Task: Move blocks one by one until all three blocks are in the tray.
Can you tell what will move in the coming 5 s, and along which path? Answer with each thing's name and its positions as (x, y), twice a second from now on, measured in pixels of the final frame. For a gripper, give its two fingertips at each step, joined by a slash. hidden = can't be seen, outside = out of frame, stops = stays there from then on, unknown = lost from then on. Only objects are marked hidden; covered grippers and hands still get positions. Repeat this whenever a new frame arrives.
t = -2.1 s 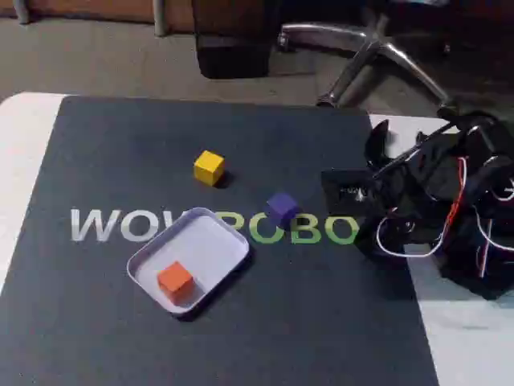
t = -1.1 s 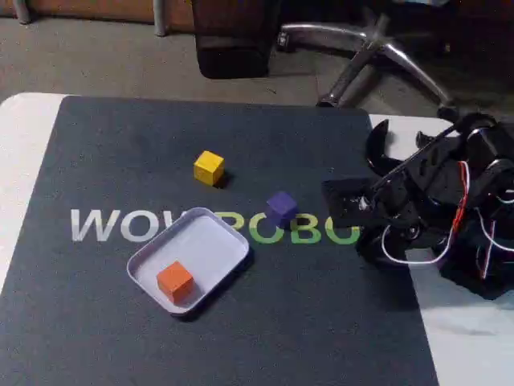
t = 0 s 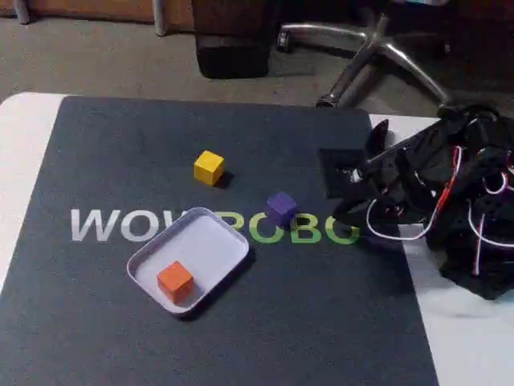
gripper: (334, 219)/(335, 219) (352, 191)/(353, 192) (335, 185)/(337, 188) (305, 185)/(307, 191) (287, 188)/(291, 193) (273, 187)/(279, 195) (286, 187)/(306, 209) (278, 194)/(302, 220) (272, 202)/(295, 227) (270, 203)/(289, 225) (268, 204)/(282, 222)

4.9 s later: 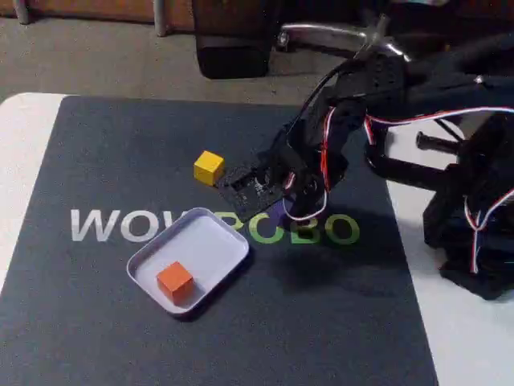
purple block: (280, 210) (266, 219) (244, 226) (221, 239) (213, 242) stops
gripper: (269, 203)/(283, 221) (253, 208)/(265, 228) (238, 219)/(248, 241) (214, 231)/(224, 253) (215, 225)/(229, 257) (216, 199)/(217, 230) (224, 153)/(214, 178) (214, 141)/(201, 163) (218, 148)/(205, 169) (212, 151)/(200, 172) (212, 158)/(201, 180)

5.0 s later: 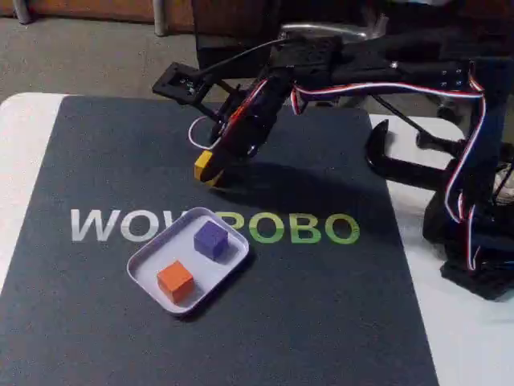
yellow block: (209, 168) (210, 169) (184, 164) (192, 191) (193, 215) (185, 228) (165, 261) stops
gripper: (211, 158)/(200, 180) (208, 162)/(201, 177) (186, 156)/(177, 172) (189, 181)/(188, 202) (188, 206)/(192, 228) (179, 219)/(186, 242) (179, 215)/(190, 260) (189, 195)/(198, 240) (248, 173)/(257, 207) (314, 200)/(323, 225) (332, 235)/(337, 246)

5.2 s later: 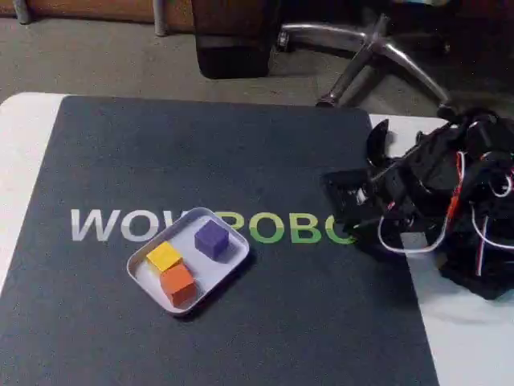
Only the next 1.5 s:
gripper: (346, 233)/(346, 234) (354, 224)/(354, 224) (354, 228)/(354, 229) (354, 229)/(354, 229)

